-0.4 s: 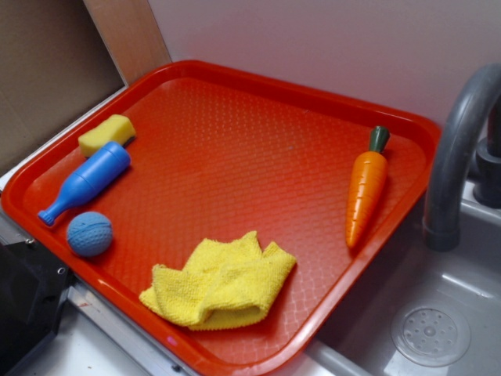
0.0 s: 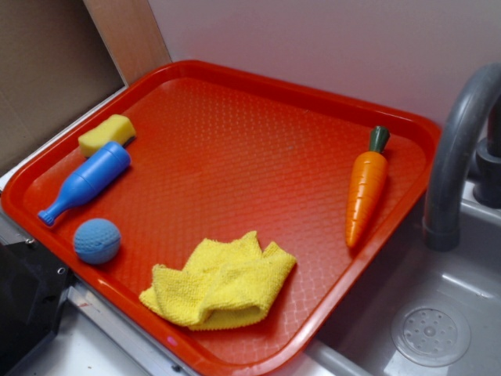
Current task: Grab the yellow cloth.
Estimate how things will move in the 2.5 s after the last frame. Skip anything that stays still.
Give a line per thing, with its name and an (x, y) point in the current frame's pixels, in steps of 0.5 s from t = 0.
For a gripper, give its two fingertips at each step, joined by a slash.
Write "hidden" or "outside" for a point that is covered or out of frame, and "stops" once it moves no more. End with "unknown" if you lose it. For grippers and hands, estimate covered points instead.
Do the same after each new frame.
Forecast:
yellow cloth: (220, 284) (220, 284) (220, 284) (220, 284) (225, 284) (199, 270)
black robot gripper: outside outside (151, 235)/(121, 286) (168, 257)/(139, 304) (217, 275)/(201, 299) (205, 268)/(197, 282)

